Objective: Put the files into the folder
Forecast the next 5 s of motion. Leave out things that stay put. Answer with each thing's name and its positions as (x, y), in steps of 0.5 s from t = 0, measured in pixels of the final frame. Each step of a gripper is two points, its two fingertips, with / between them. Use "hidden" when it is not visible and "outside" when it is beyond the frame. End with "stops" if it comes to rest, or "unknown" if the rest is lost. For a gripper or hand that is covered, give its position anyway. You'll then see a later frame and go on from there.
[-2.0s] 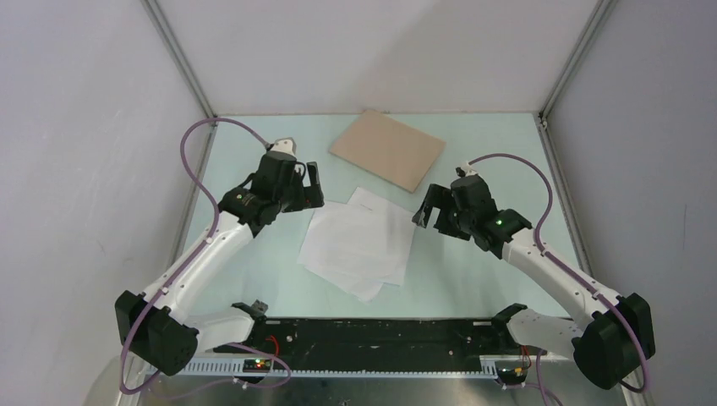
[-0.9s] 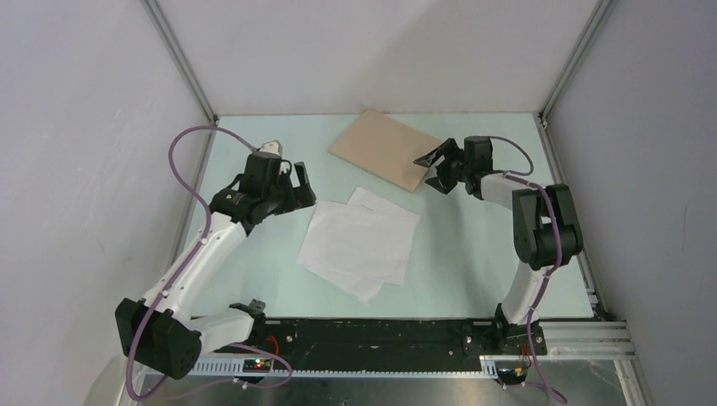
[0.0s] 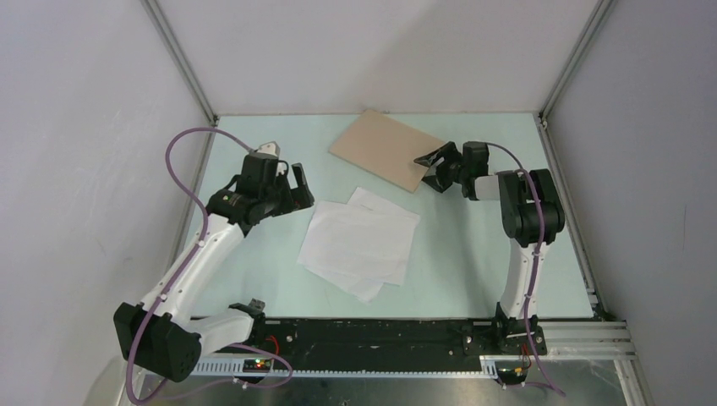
brown folder with metal clip: (387, 149) (387, 149) (385, 148) (378, 138) (354, 165) (355, 180) (353, 183) (354, 186) stops
robot's left gripper: (280, 206)/(311, 198) (279, 207)/(310, 198) (276, 206)/(305, 192) (282, 180)/(306, 157) (284, 161)/(302, 132) (281, 160)/(295, 133) (287, 167)/(295, 157) (276, 181)/(288, 172) (280, 164)/(280, 163) (284, 154)/(284, 154) (287, 153)/(287, 153)
robot's right gripper: (416, 160)/(423, 177) (414, 158)/(418, 172) (410, 165)/(410, 165) (377, 144)/(377, 144) (355, 191)/(355, 191) (348, 198)/(348, 198) (342, 215)/(359, 196) (348, 238)/(372, 216) (391, 231)/(418, 230) (393, 269)/(412, 278) (399, 267)/(401, 269)

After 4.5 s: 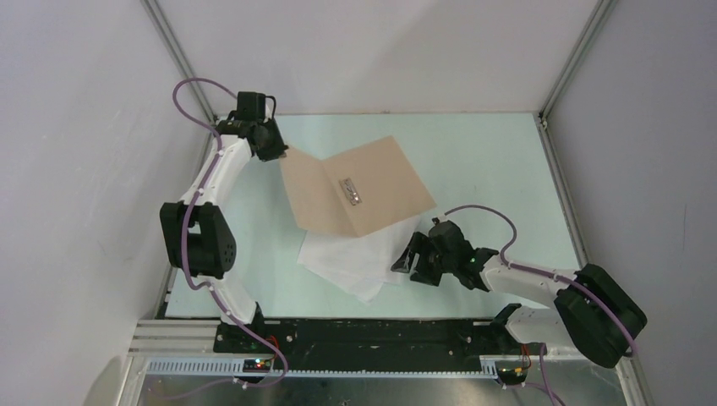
brown folder with metal clip: (355, 188) (357, 191) (359, 194) (366, 203) (381, 223) (373, 227) stops
white paper sheet: (357, 241) (368, 237) (380, 233) (399, 219) (427, 182) (404, 176) (395, 159) (394, 161) (393, 161) (391, 165) (387, 167)
robot's left gripper: (284, 154)/(284, 154) (287, 153)/(287, 153) (299, 153)/(299, 153) (315, 153)/(315, 153) (316, 174)/(330, 163) (287, 148)/(315, 145) (331, 178)/(359, 189) (345, 177)/(373, 197) (362, 172)/(384, 190) (377, 171)/(378, 171) (367, 143)/(367, 143)
robot's right gripper: (393, 268)/(410, 277) (400, 267)/(402, 268) (416, 240)/(416, 240) (446, 199)/(446, 199) (432, 173)/(432, 173) (408, 171)/(408, 171) (406, 151)/(406, 151) (406, 150)/(406, 150) (402, 148)/(402, 148) (400, 149)/(402, 150) (446, 132)/(470, 143)

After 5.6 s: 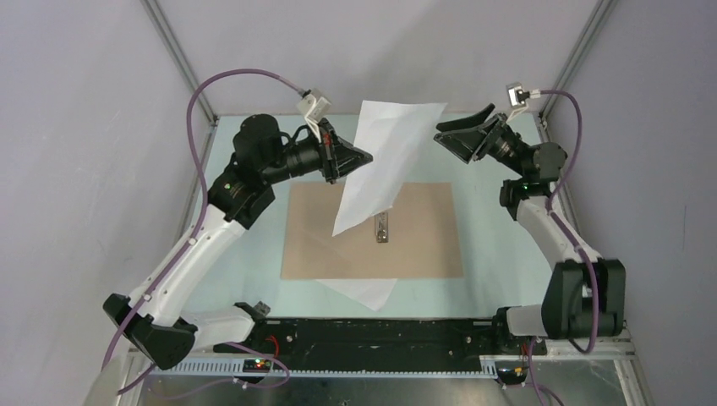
white paper sheet: (383, 160) (383, 152) (376, 145) (369, 157) (365, 175) (361, 193) (354, 205) (351, 211) (353, 212) (349, 216) (346, 219)
robot's left gripper: (372, 155)/(372, 155) (359, 140)/(359, 140) (349, 128)/(349, 128) (326, 136)/(346, 138) (264, 216)/(286, 195) (267, 247)/(285, 223) (269, 253)/(288, 229) (278, 253)/(286, 243) (282, 254)/(282, 254) (276, 257)/(276, 257) (282, 255)/(282, 255)
robot's right gripper: (436, 133)/(438, 123) (414, 149)/(409, 135) (389, 159)/(386, 152) (384, 157)/(384, 157) (367, 169)/(367, 169) (366, 191)/(366, 191) (362, 200)/(362, 200) (359, 207)/(359, 207) (363, 210)/(363, 210) (362, 211)/(362, 211) (359, 214)/(359, 214)

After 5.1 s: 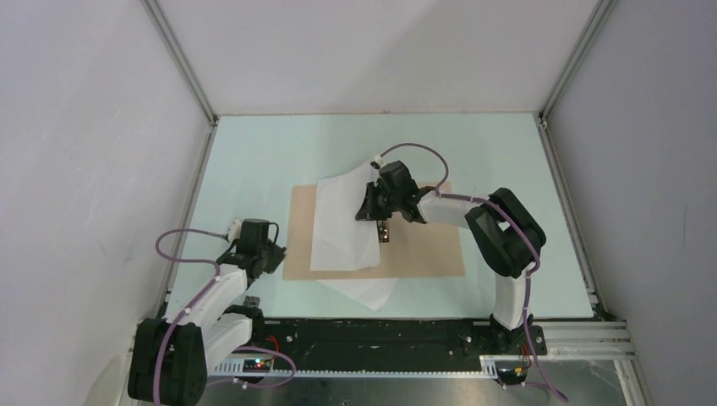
white paper sheet: (345, 220) (341, 221) (336, 219) (331, 222) (329, 221) (327, 221) (325, 224) (325, 226) stops
robot's right gripper: (357, 217)/(357, 217) (351, 219)/(351, 219) (348, 215)/(348, 215) (342, 221)/(342, 221) (342, 218)/(342, 218) (339, 220)/(339, 220) (337, 223)/(337, 223) (336, 226)/(336, 226) (331, 225)/(339, 227) (340, 222)/(349, 223) (351, 225)/(351, 225)

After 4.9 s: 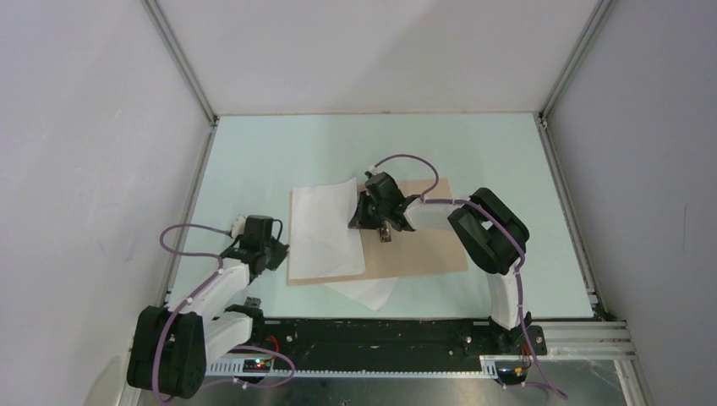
robot's left gripper: (286, 253)/(286, 253) (286, 252)/(286, 252) (286, 251)/(286, 251) (286, 250)/(286, 250) (286, 250)/(286, 250) (280, 224)/(283, 221) (321, 206)/(333, 201) (370, 214)/(374, 212) (367, 235)/(367, 235) (365, 239)/(365, 239) (363, 242)/(364, 242)
robot's right gripper: (350, 225)/(350, 225) (351, 227)/(351, 227) (347, 227)/(347, 227) (345, 226)/(345, 226) (347, 224)/(350, 224) (370, 216)/(386, 216) (383, 234)/(390, 234) (383, 234)/(386, 234) (384, 233)/(386, 233) (385, 230)/(386, 230) (388, 230)/(391, 230)

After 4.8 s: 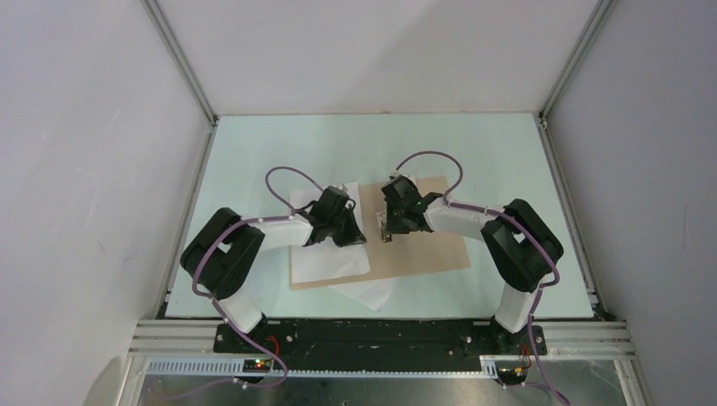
white paper sheet: (328, 232) (327, 233) (327, 233) (327, 233) (327, 233) (322, 243) stops
robot's left gripper: (365, 240)/(365, 240) (368, 227)/(373, 225) (374, 212)/(378, 211) (373, 215)/(377, 214) (376, 215)/(377, 215) (370, 218)/(370, 218) stops
robot's right gripper: (389, 230)/(391, 230) (386, 225)/(391, 225) (386, 234)/(390, 234) (392, 228)/(395, 228) (391, 228)/(395, 228) (395, 227)/(398, 227) (377, 237)/(380, 236) (377, 244)/(379, 243) stops

